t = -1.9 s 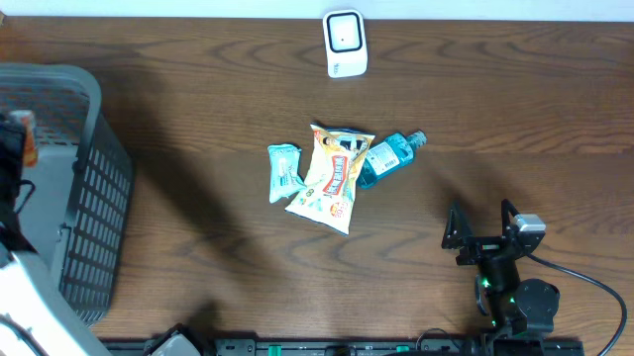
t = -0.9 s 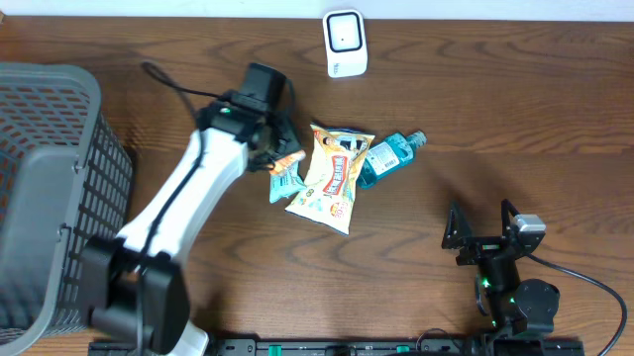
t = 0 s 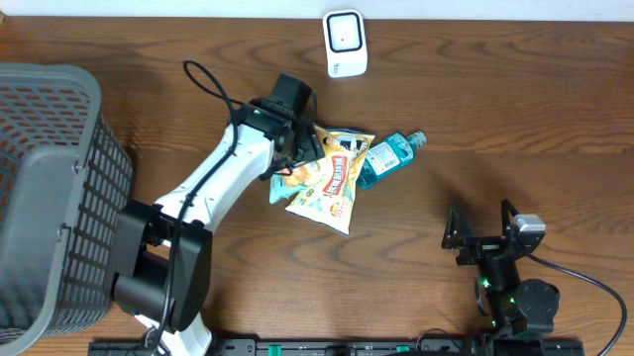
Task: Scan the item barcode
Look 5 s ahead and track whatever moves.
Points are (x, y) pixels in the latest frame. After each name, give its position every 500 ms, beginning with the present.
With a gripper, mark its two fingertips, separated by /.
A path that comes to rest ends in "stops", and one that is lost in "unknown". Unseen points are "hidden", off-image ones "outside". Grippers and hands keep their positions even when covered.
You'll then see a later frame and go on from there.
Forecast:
robot's left gripper: (276, 164)/(314, 151) (275, 157)/(315, 144) (196, 17)/(266, 9) (99, 25)/(187, 16) (89, 48)/(176, 36) (15, 126)/(116, 110) outside/(33, 237) outside/(9, 329) outside/(21, 321) outside outside/(26, 279)
robot's right gripper: (453, 201)/(501, 201) (453, 201)/(501, 201) (453, 201)/(501, 201) (453, 201)/(501, 201) (453, 201)/(501, 201) (453, 201)/(501, 201) (453, 201)/(501, 201) (453, 202)/(500, 201) (428, 215)/(450, 210) (426, 217)/(442, 214) (417, 226)/(436, 216)

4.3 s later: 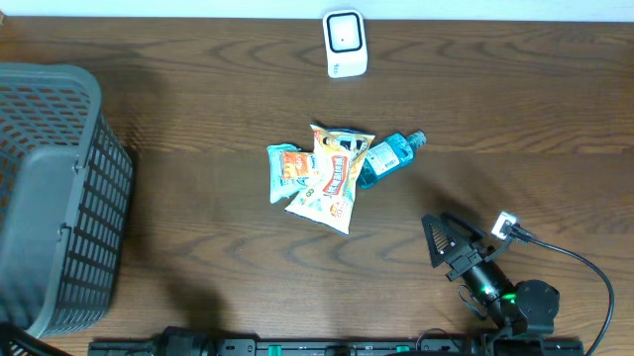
yellow snack bag: (332, 178) (332, 178) (332, 178) (332, 178) (332, 178) (332, 178) (332, 178) (337, 181) (349, 189) (346, 195) (336, 193)
robot's left gripper: outside/(1, 322) outside (27, 244)/(86, 228) (110, 199)/(160, 185) (149, 198)/(192, 185) (155, 205)/(199, 190) (160, 209)/(204, 194) stops
robot's right gripper: (426, 217)/(442, 214) (421, 221)/(439, 215) (414, 231)/(434, 222) (433, 221)/(465, 226) (374, 200)/(414, 200) (318, 196)/(352, 193) (318, 182)/(346, 187) (334, 187)/(334, 187) (355, 191)/(355, 191) (346, 206)/(346, 206) (343, 206)/(343, 206)

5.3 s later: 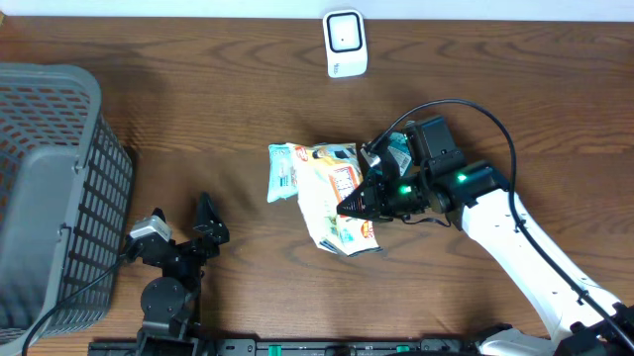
yellow snack bag: (334, 198) (327, 215) (326, 206) (345, 198) (357, 201) (355, 205) (347, 216) (344, 220) (344, 220) (349, 218) (366, 202)
blue mouthwash bottle: (395, 158) (395, 158) (395, 158) (395, 158) (395, 158) (395, 158) (395, 158) (395, 158) (395, 158) (395, 158) (404, 148)
robot's right gripper: (339, 210)/(339, 210) (328, 226)/(328, 226) (323, 217)/(323, 217) (365, 199)/(365, 198) (349, 202)/(372, 196) (359, 184)/(359, 184) (338, 205)/(338, 205) (316, 212)/(344, 197) (307, 237)/(334, 222) (330, 235)/(341, 229) (360, 211)/(360, 211)

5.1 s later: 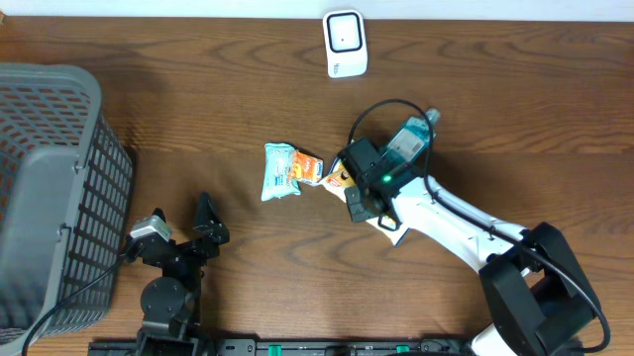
yellow snack bag: (372, 194) (372, 194) (374, 191) (356, 189) (330, 192) (316, 181) (318, 182) (344, 177) (373, 160) (379, 163) (393, 145)
robot's right gripper: (366, 202)/(366, 202) (333, 212)/(372, 189) (350, 202)/(374, 187) (338, 218)/(339, 218) (319, 208)/(319, 208) (314, 195)/(314, 194) (310, 183)/(310, 183) (321, 171)/(321, 171) (361, 141)/(361, 141) (368, 143)/(368, 143) (382, 135)/(382, 135)

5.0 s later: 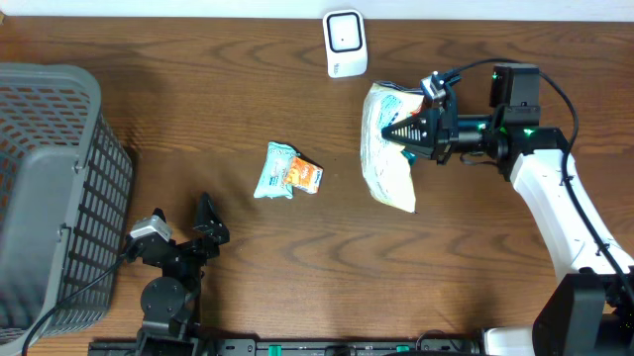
yellow snack bag: (393, 145) (366, 170) (343, 99) (317, 58) (300, 31) (349, 40) (422, 66) (571, 147) (622, 194) (620, 201) (620, 201)
robot's right gripper: (382, 135)/(382, 135) (349, 169)/(349, 169) (330, 102)/(330, 102) (309, 68)/(309, 68) (294, 21)/(294, 21) (317, 37)/(317, 37) (458, 20)/(458, 20) (609, 112)/(609, 112) outside (616, 60)/outside (460, 61)/(492, 88)

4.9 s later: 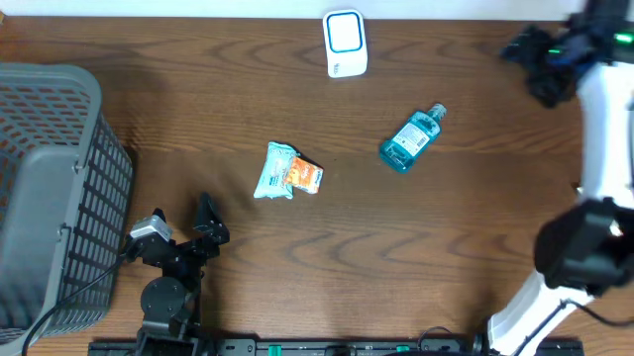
blue mouthwash bottle: (412, 138) (412, 138) (412, 138) (412, 138) (412, 139) (414, 142) (413, 147) (414, 150) (414, 154) (411, 148) (406, 135)
robot's right gripper: (490, 53)/(520, 84) (418, 86)/(450, 105) (431, 95)/(456, 114) (432, 106)/(451, 125) (435, 113)/(445, 122) (440, 109)/(441, 110) (428, 104)/(446, 118) (429, 111)/(442, 120) (427, 114)/(434, 118) (436, 92)/(445, 96) (418, 97)/(428, 100)

